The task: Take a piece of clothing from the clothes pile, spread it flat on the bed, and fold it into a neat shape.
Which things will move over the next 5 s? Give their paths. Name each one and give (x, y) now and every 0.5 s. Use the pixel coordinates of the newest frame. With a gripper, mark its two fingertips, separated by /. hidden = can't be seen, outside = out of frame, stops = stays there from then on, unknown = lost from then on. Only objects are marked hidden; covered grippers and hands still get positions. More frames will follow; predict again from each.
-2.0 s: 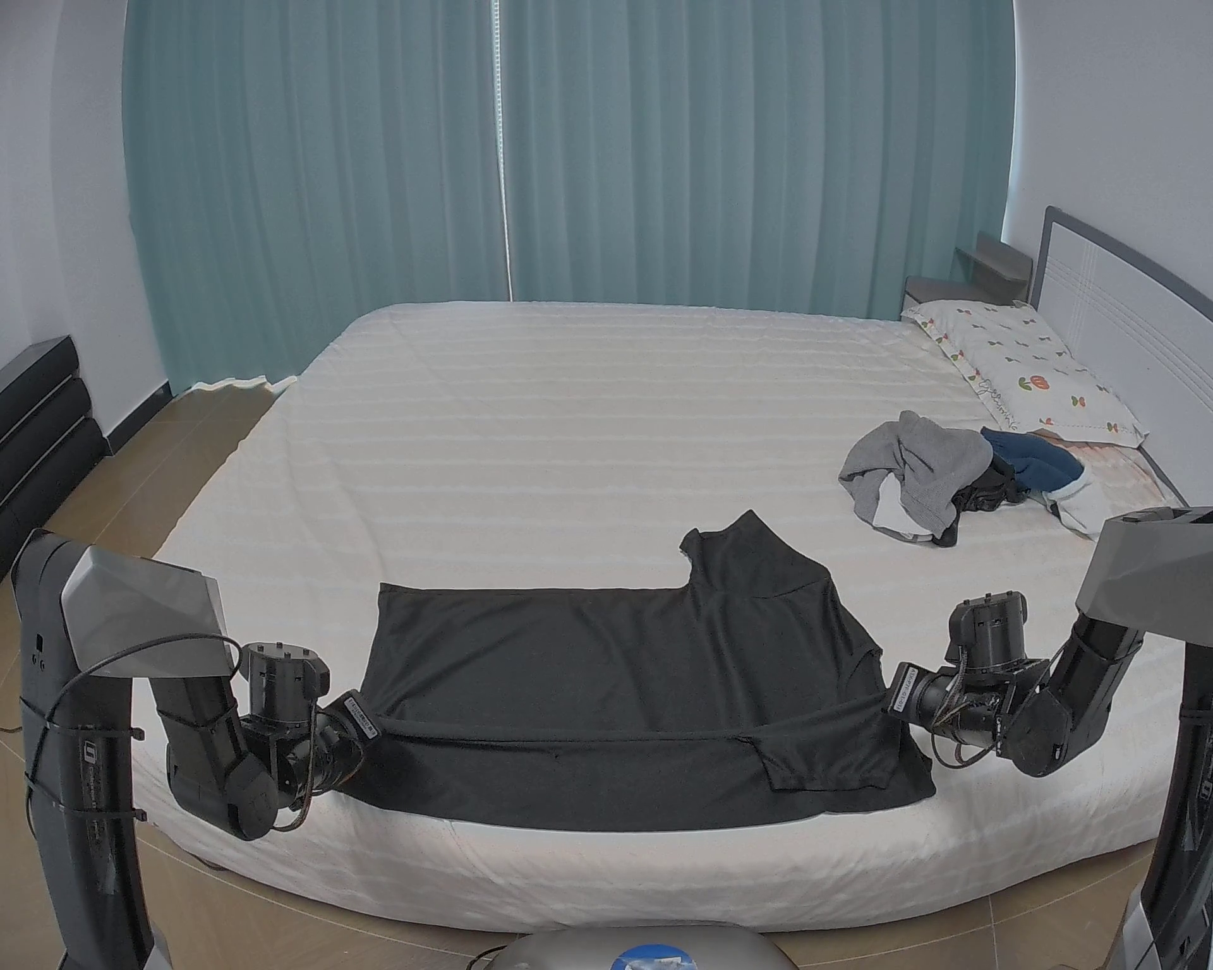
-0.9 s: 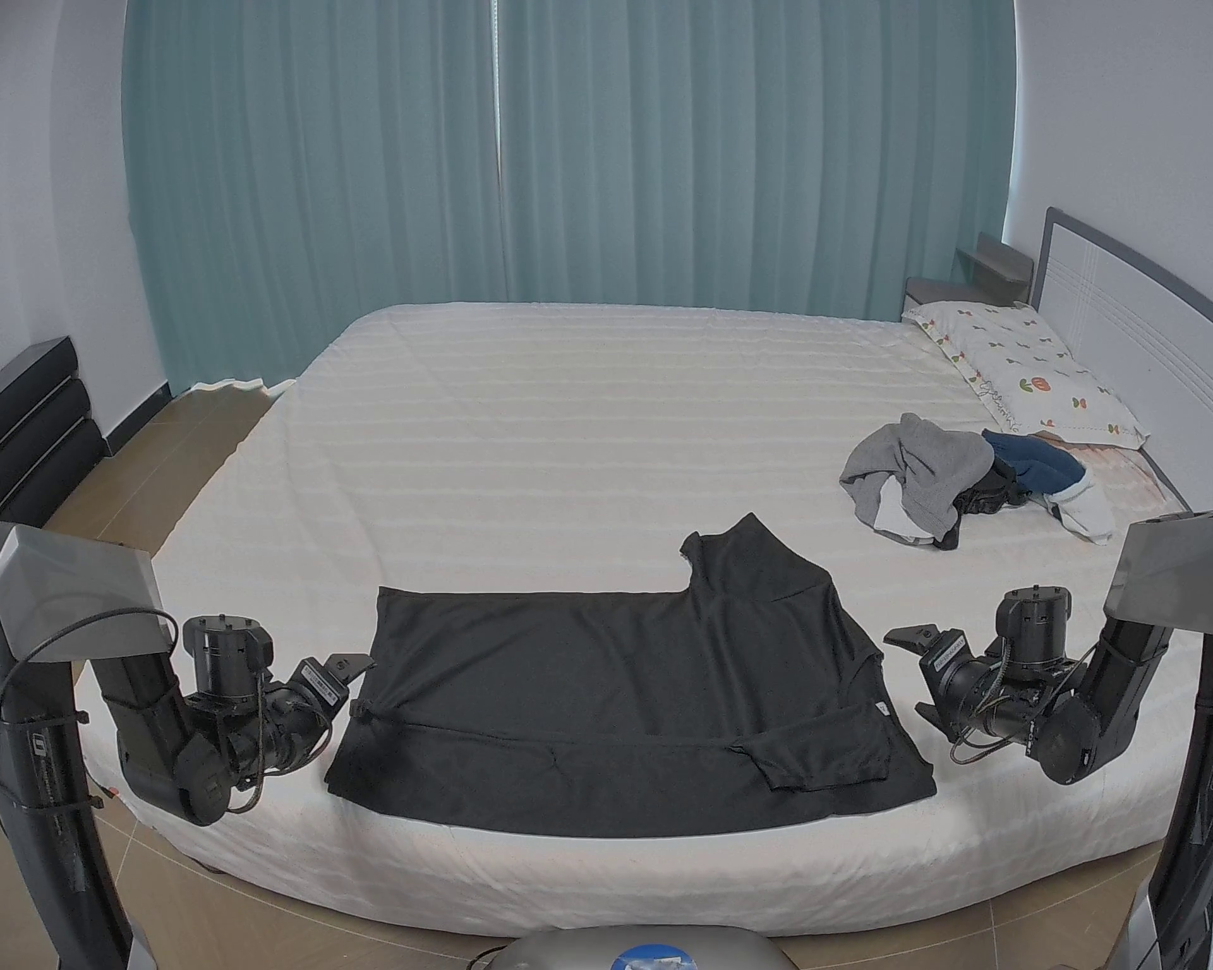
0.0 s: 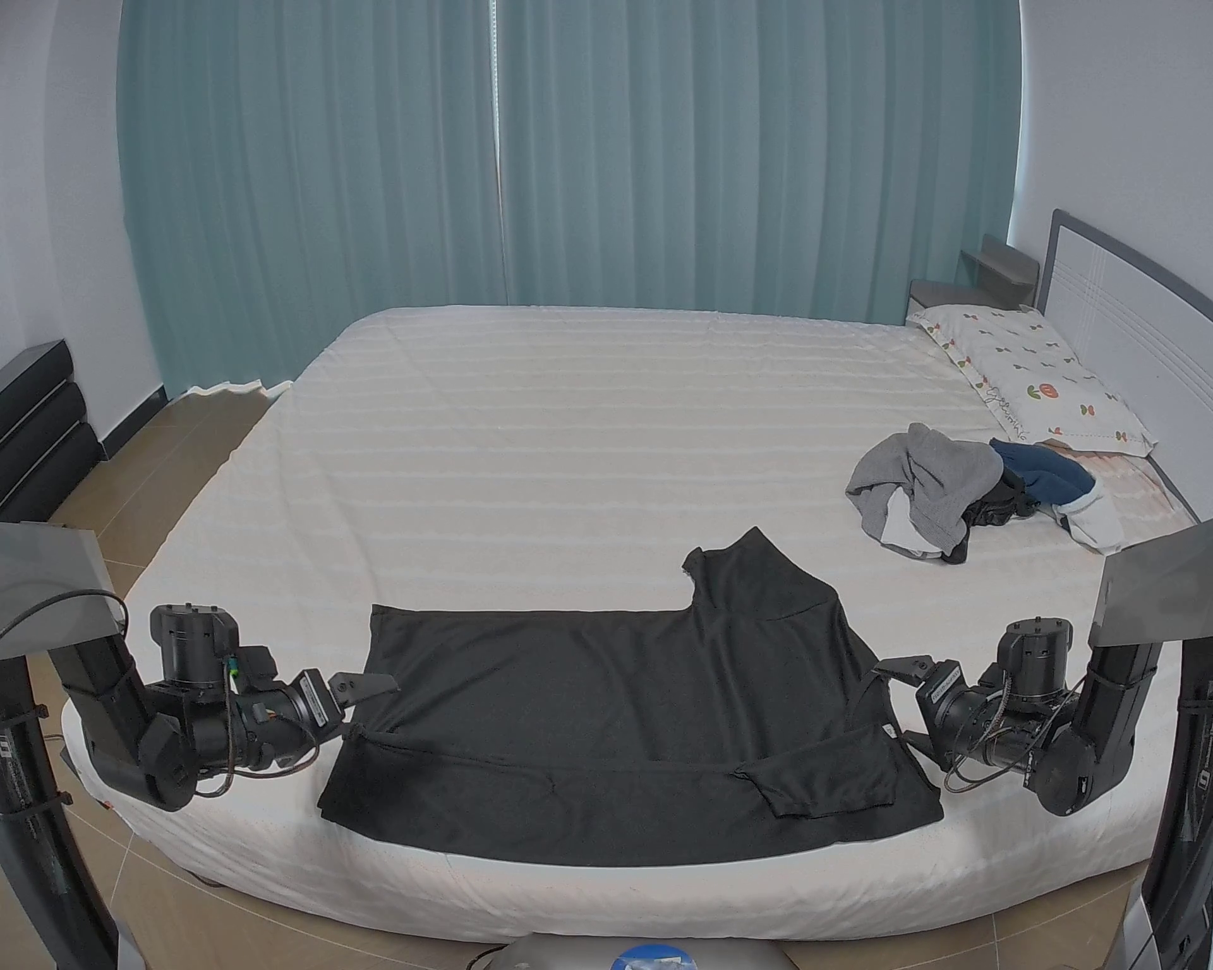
robot's left gripper: (345, 726)/(394, 685) (367, 753)/(425, 724) (363, 715)/(411, 663) (336, 713)/(382, 658) (340, 724)/(399, 689) (345, 732)/(409, 701) (365, 725)/(369, 723) (353, 730)/(357, 728) stops
robot's right gripper: (882, 660)/(907, 726) (875, 672)/(904, 734) (875, 668)/(903, 729) (875, 672)/(902, 733) (875, 673)/(902, 734) (874, 676)/(903, 736) (884, 670)/(925, 721) (869, 687)/(914, 732) (876, 713)/(898, 731) (895, 702)/(898, 705) (898, 700)/(901, 703)

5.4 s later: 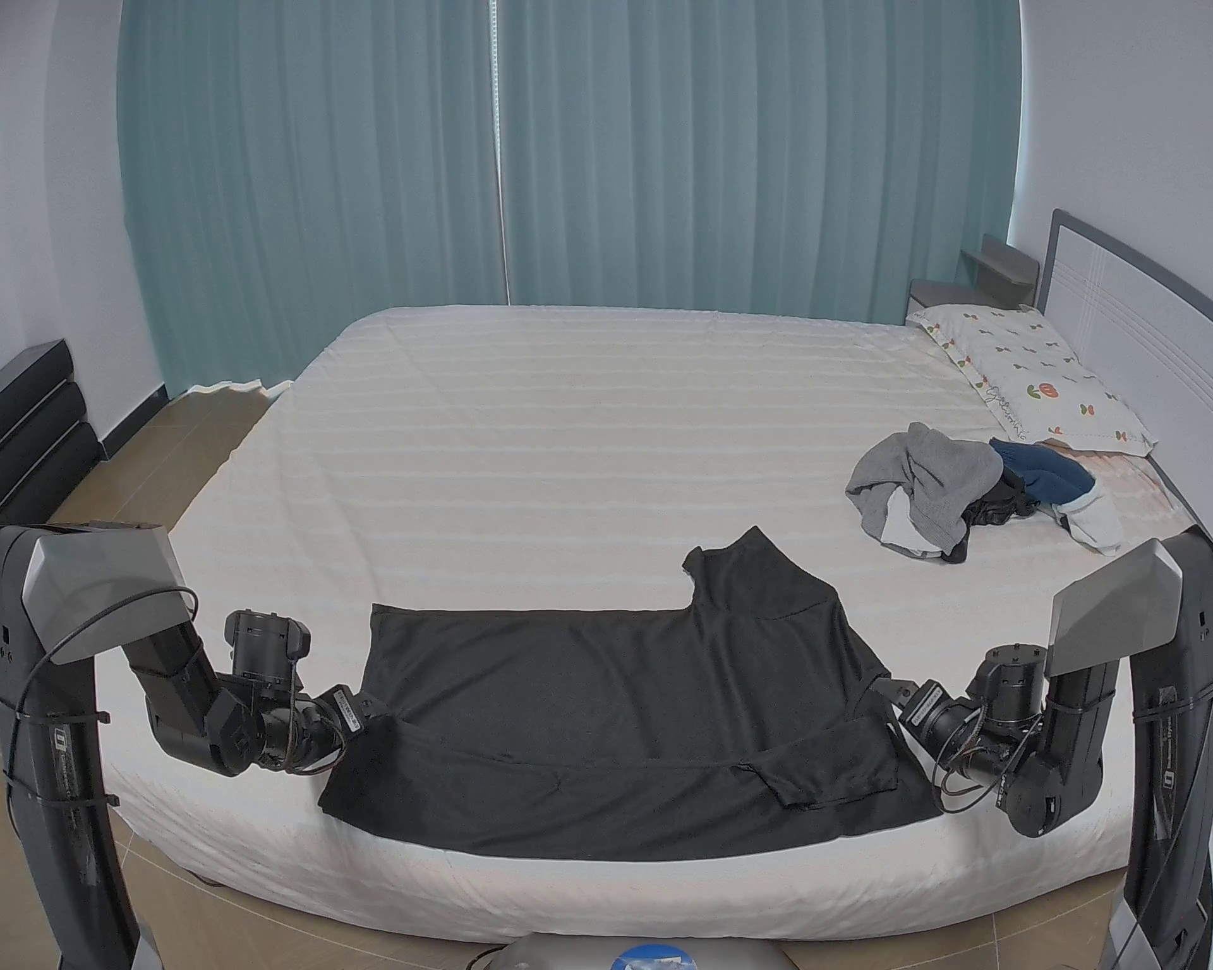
black T-shirt: (652, 718) (650, 705) (648, 682) (648, 682) (648, 682) (648, 682) (648, 682) (648, 682) (648, 682) (648, 682) (652, 720)
robot's left gripper: (328, 745)/(383, 713) (336, 741)/(392, 696) (336, 732)/(387, 681) (336, 730)/(387, 678) (337, 730)/(388, 678) (337, 730)/(388, 678) (337, 728)/(388, 676) (337, 728)/(388, 676) (337, 728)/(388, 676) (331, 704)/(377, 648) (330, 700)/(376, 643)
robot's right gripper: (880, 678)/(917, 718) (848, 698)/(887, 750) (832, 698)/(870, 751) (814, 700)/(858, 752) (801, 699)/(848, 750) (801, 711)/(843, 754) (829, 737)/(832, 740) (839, 745)/(842, 747) (823, 742)/(855, 769) (840, 683)/(885, 740) (862, 659)/(897, 722)

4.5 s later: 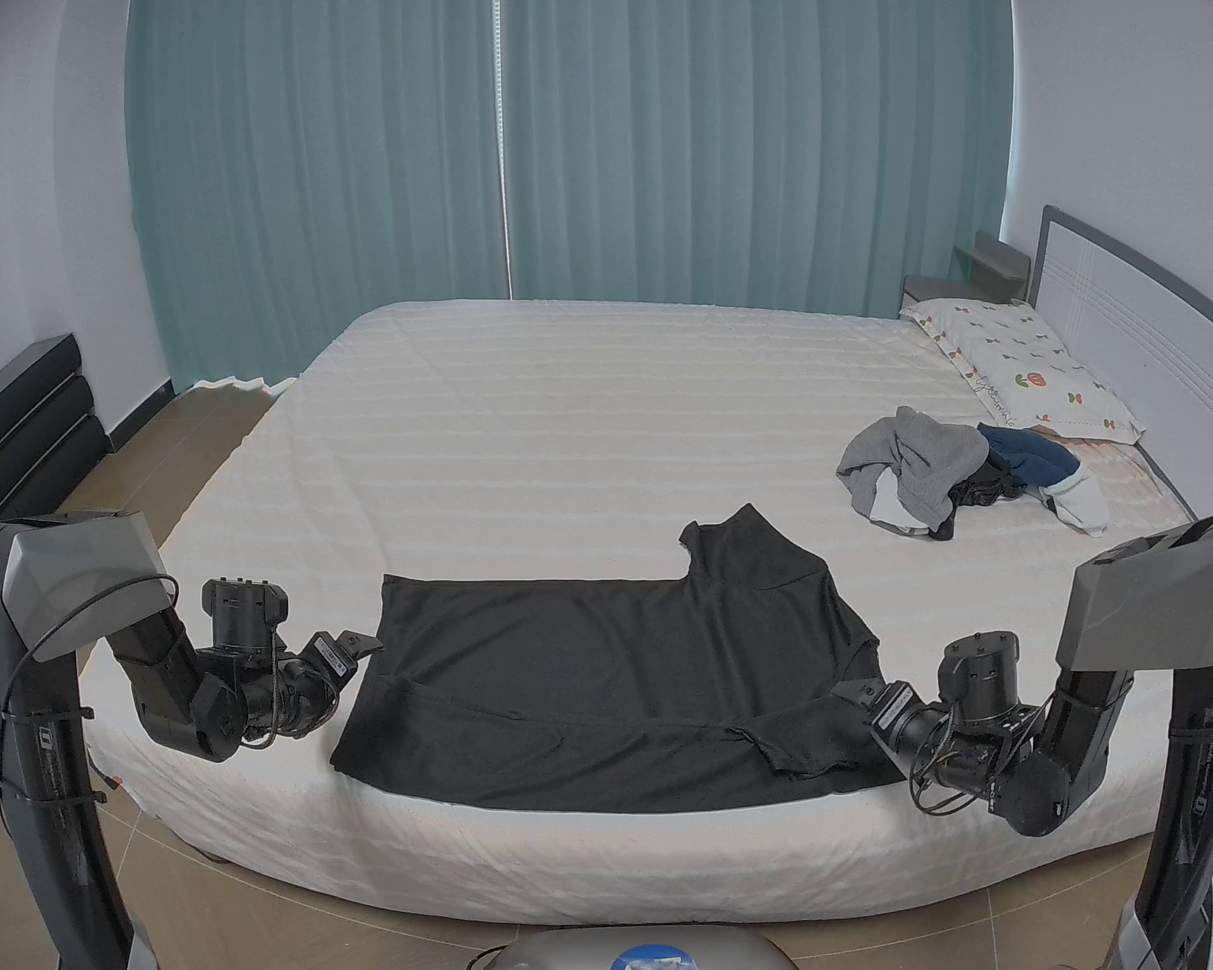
black T-shirt: (648, 682) (652, 720) (652, 739) (652, 746) (652, 746) (652, 746) (650, 745) stops
robot's left gripper: (331, 704)/(377, 648) (330, 700)/(376, 643) (332, 682)/(378, 624) (345, 631)/(400, 593) (364, 635)/(417, 604) (378, 629)/(386, 625) (371, 629)/(375, 627) stops
robot's right gripper: (840, 683)/(885, 740) (862, 659)/(897, 722) (866, 664)/(898, 725) (867, 668)/(898, 730) (865, 670)/(897, 732) (864, 672)/(896, 733) (853, 649)/(902, 694) (822, 563)/(879, 596) (805, 568)/(859, 596) (802, 580)/(849, 604) (833, 587)/(836, 588)

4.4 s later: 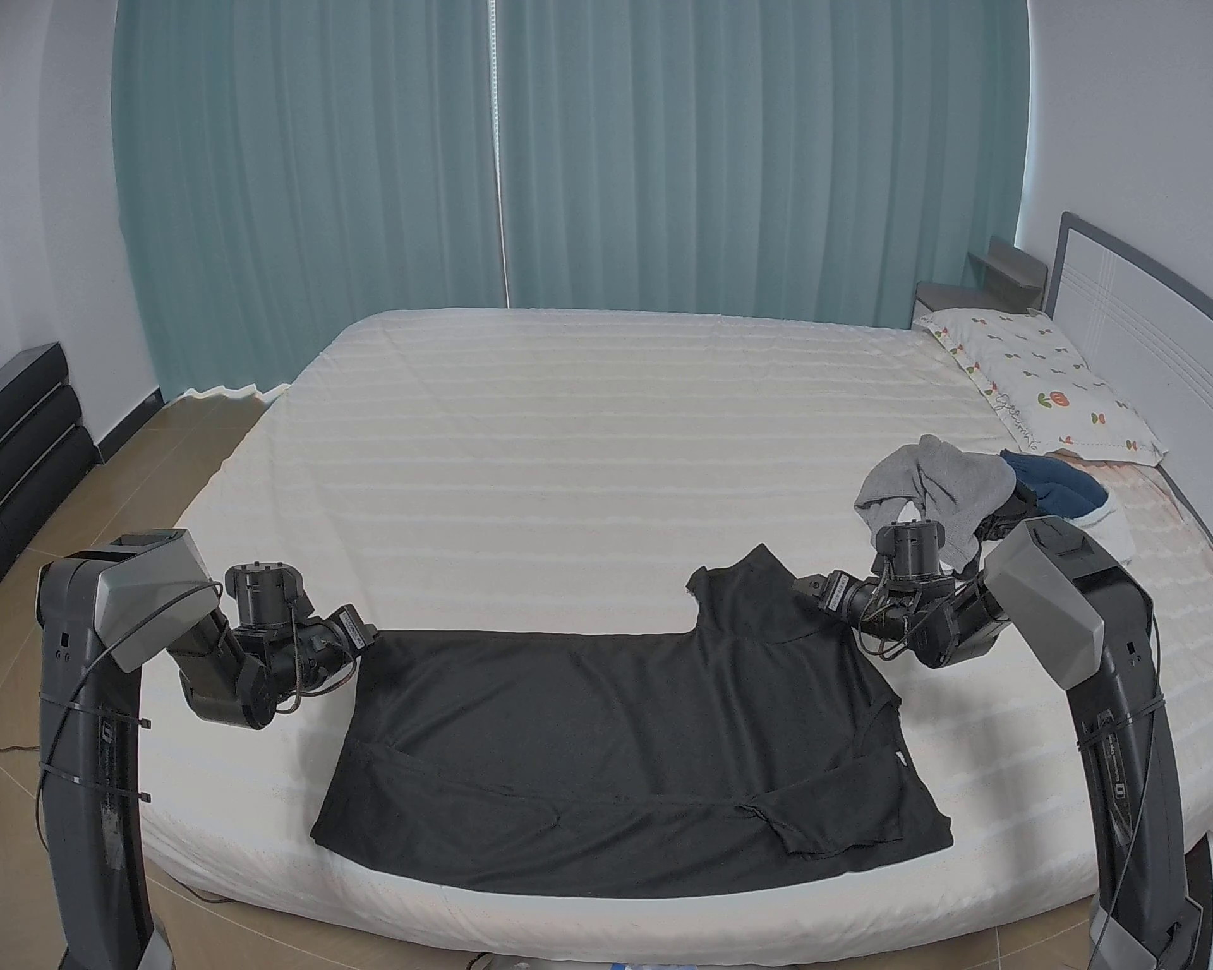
black T-shirt: (650, 745) (644, 741) (638, 738) (632, 734) (627, 726) (623, 723) (622, 731) (626, 754) (630, 764) (634, 775) (635, 777)
robot's left gripper: (370, 633)/(373, 631) (369, 631)/(372, 629) (363, 615)/(366, 613) (348, 601)/(351, 598) (339, 592)/(341, 590) (337, 592)/(340, 589) (327, 597)/(330, 595) (318, 651)/(321, 649) (318, 708)/(321, 708) (318, 746)/(328, 745) (281, 729)/(342, 715)
robot's right gripper: (800, 577)/(853, 605) (831, 589)/(834, 590) (847, 570)/(849, 572) (853, 548)/(855, 550) (860, 531)/(862, 533) (863, 554)/(866, 556) (882, 577)/(884, 579) (890, 638)/(893, 639) (894, 702)/(897, 703) (888, 718)/(896, 720) (867, 662)/(915, 691)

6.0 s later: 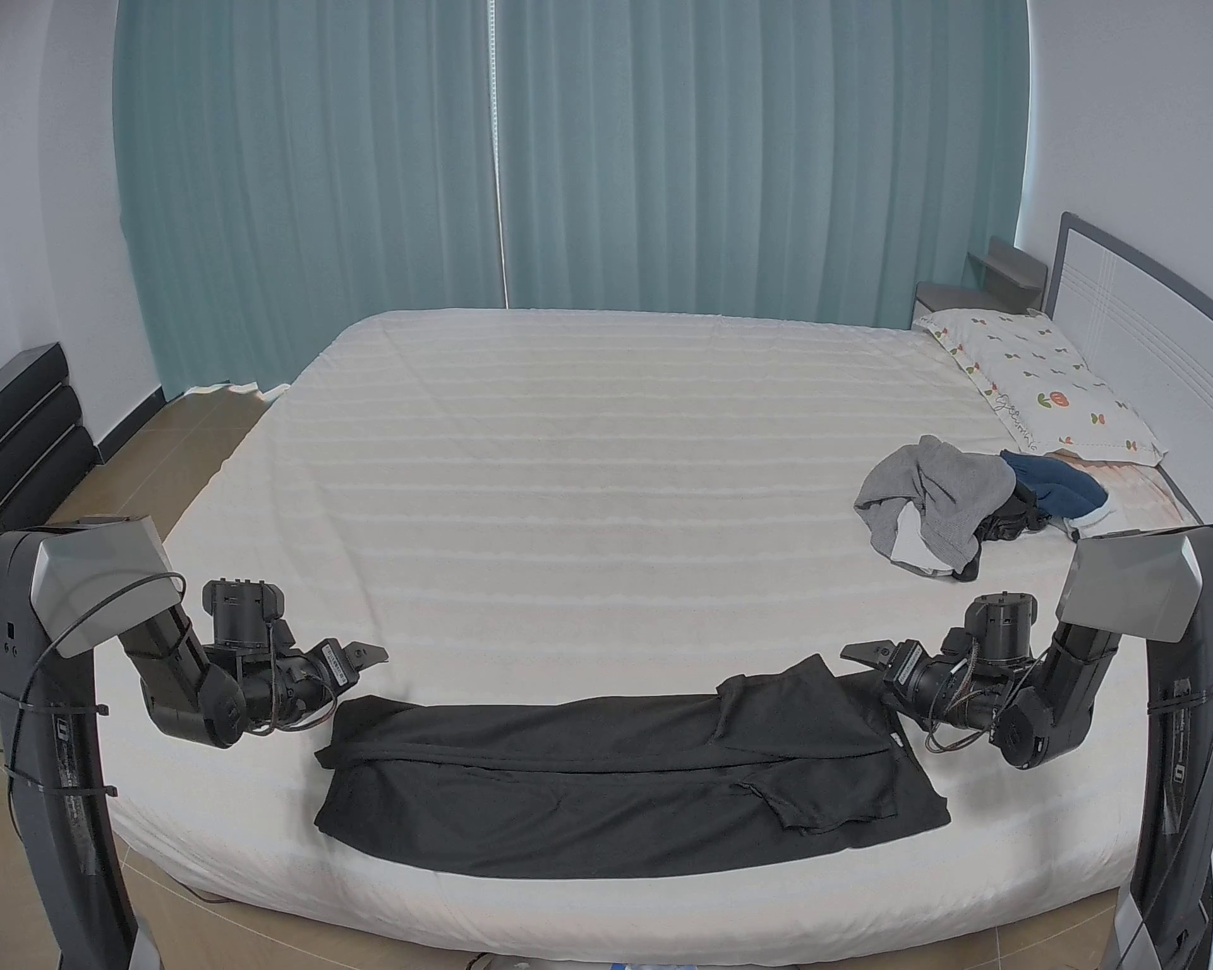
robot's left gripper: (328, 694)/(383, 657) (327, 712)/(385, 677) (340, 703)/(343, 702) (327, 680)/(330, 678) (323, 681)/(326, 679) (322, 682)/(325, 680) (324, 685)/(327, 683) (324, 686)/(328, 684) (306, 704)/(349, 669) stops
robot's right gripper: (847, 644)/(885, 689) (846, 647)/(884, 692) (847, 646)/(885, 691) (847, 648)/(885, 693) (866, 634)/(906, 680) (858, 633)/(897, 678) (889, 643)/(891, 645) (888, 652)/(893, 658) (846, 677)/(889, 719) (833, 699)/(883, 735) (827, 667)/(877, 704)

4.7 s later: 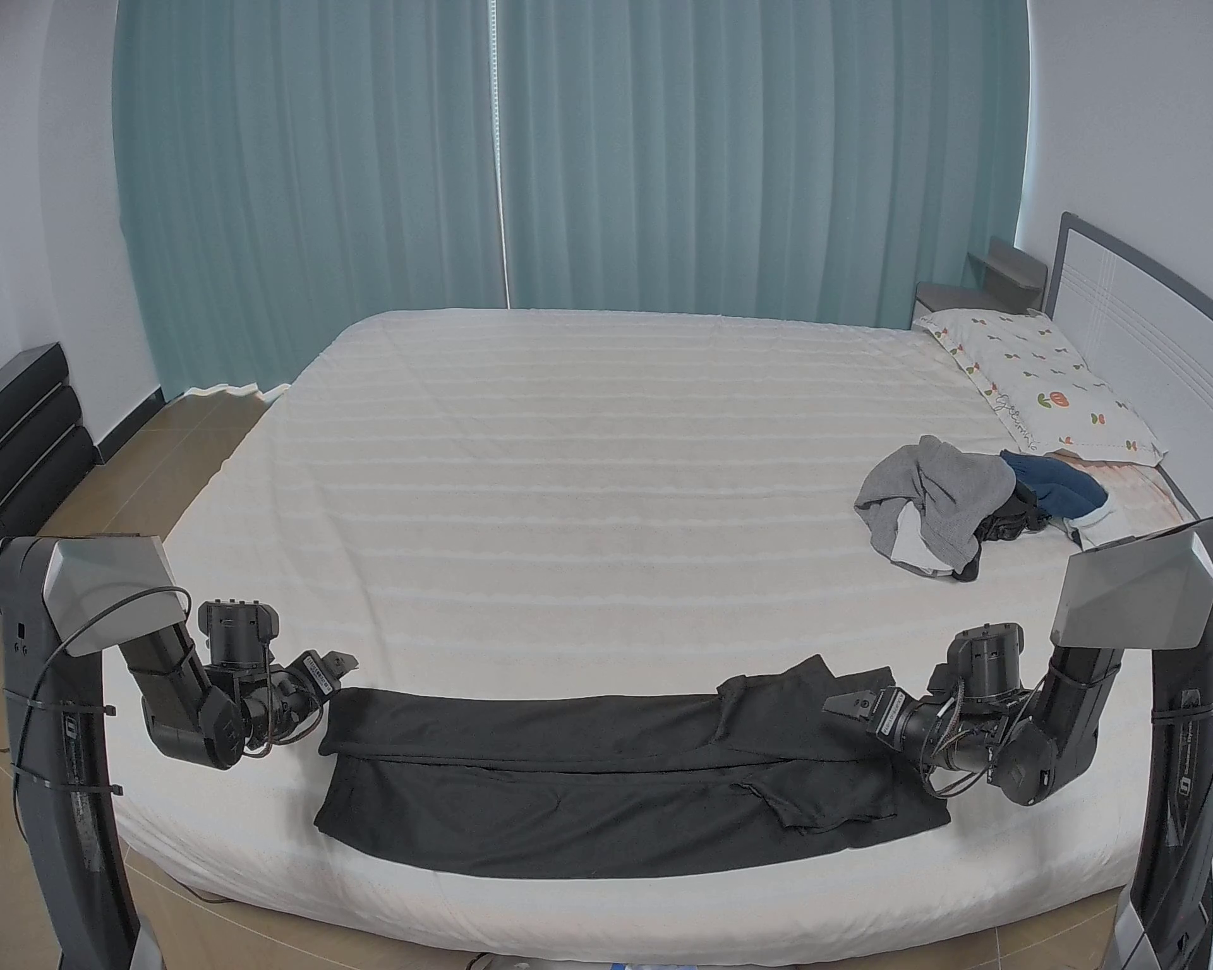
robot's left gripper: (300, 707)/(352, 664) (300, 707)/(352, 664) (300, 707)/(353, 664) (300, 707)/(352, 664) (300, 707)/(353, 664) (300, 707)/(352, 664) (300, 707)/(353, 663) (291, 748)/(349, 702) (298, 758)/(357, 712) (311, 769)/(370, 722) (345, 746)/(348, 743)
robot's right gripper: (830, 696)/(881, 732) (819, 661)/(869, 697) (835, 693)/(847, 700) (858, 710)/(861, 712) (872, 715)/(875, 717) (876, 732)/(879, 734) (854, 721)/(905, 741) (849, 675)/(901, 724) (840, 685)/(889, 741) (840, 696)/(888, 752) (836, 699)/(885, 753)

